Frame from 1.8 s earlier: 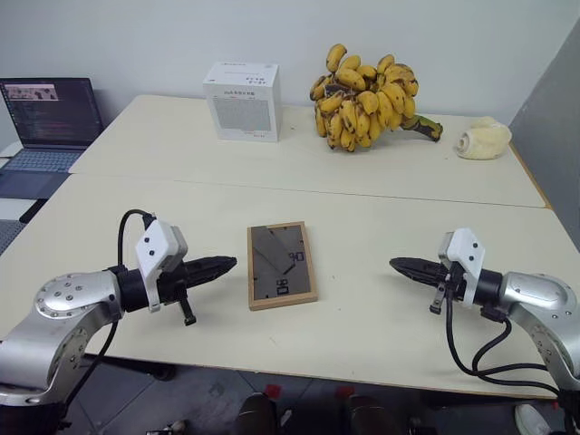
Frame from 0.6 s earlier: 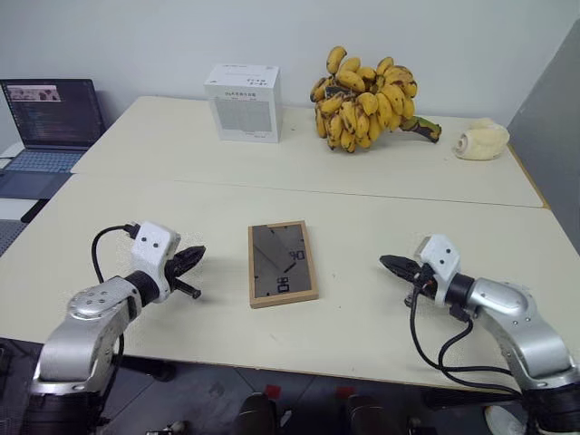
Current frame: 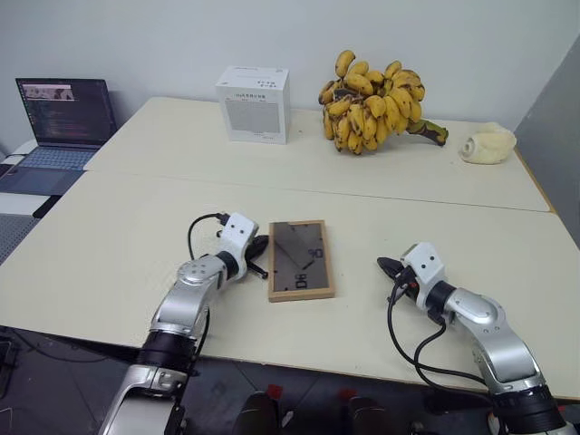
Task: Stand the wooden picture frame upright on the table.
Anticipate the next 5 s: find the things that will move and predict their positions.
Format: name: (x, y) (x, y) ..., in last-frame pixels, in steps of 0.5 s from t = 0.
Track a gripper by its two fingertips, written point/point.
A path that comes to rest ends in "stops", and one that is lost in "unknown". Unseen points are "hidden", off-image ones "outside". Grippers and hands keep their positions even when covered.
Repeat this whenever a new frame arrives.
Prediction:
wooden picture frame: (300, 260) (317, 263) (331, 266) (328, 266) (327, 266) (333, 266) (326, 263) (324, 257) (330, 254) (318, 228) (314, 198)
left gripper: (270, 238)/(268, 237) (273, 249)/(272, 249) (283, 257)/(281, 259) (290, 270)/(285, 271) (304, 280)/(298, 283) (322, 275)/(314, 278) (326, 277)/(319, 280) (333, 281)/(327, 285) (332, 278)/(327, 281) (318, 259)/(314, 260) (312, 234)/(309, 234)
right gripper: (377, 261)/(378, 259) (396, 260)/(397, 258) (411, 261)/(412, 259) (407, 267)/(408, 265) (385, 257)/(386, 256) (360, 251)/(362, 249) (355, 246)/(357, 244) (351, 242)/(353, 239) (343, 251)/(364, 233) (357, 214)/(375, 198) (351, 190)/(372, 170)

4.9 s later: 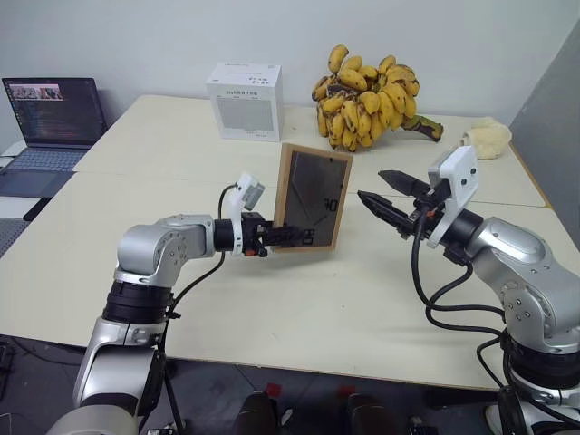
wooden picture frame: (312, 199) (323, 192) (327, 189) (323, 194) (319, 198) (316, 205) (317, 213) (320, 218) (318, 219) (312, 221) (312, 225)
left gripper: (310, 236)/(306, 236) (322, 229)/(318, 229) (327, 226)/(324, 226) (323, 231)/(319, 231) (319, 235)/(315, 235) (315, 242)/(311, 244) (315, 250)/(311, 253) (319, 254)/(315, 256) (316, 256)/(312, 258) (309, 259)/(305, 262) (307, 255)/(301, 259)
right gripper: (357, 191)/(378, 172) (328, 186)/(350, 161) (322, 190)/(343, 160) (352, 209)/(370, 174) (382, 228)/(396, 188) (363, 216)/(372, 186) (344, 206)/(345, 176) (336, 196)/(334, 178) (329, 189)/(330, 182) (323, 189)/(324, 184) (320, 192)/(321, 188)

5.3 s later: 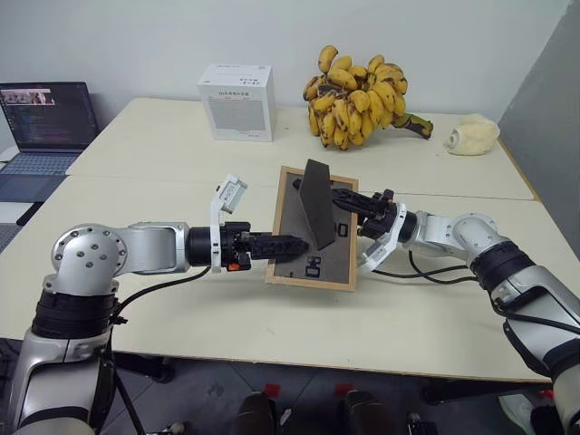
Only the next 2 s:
wooden picture frame: (315, 228) (314, 229) (303, 233) (292, 236) (281, 235)
left gripper: (309, 246)/(299, 251) (265, 239)/(251, 217) (244, 238)/(220, 217) (223, 236)/(189, 217) (207, 235)/(164, 217)
right gripper: (322, 195)/(323, 192) (319, 198)/(320, 195) (306, 224)/(309, 219) (293, 251)/(298, 243) (281, 277)/(292, 257)

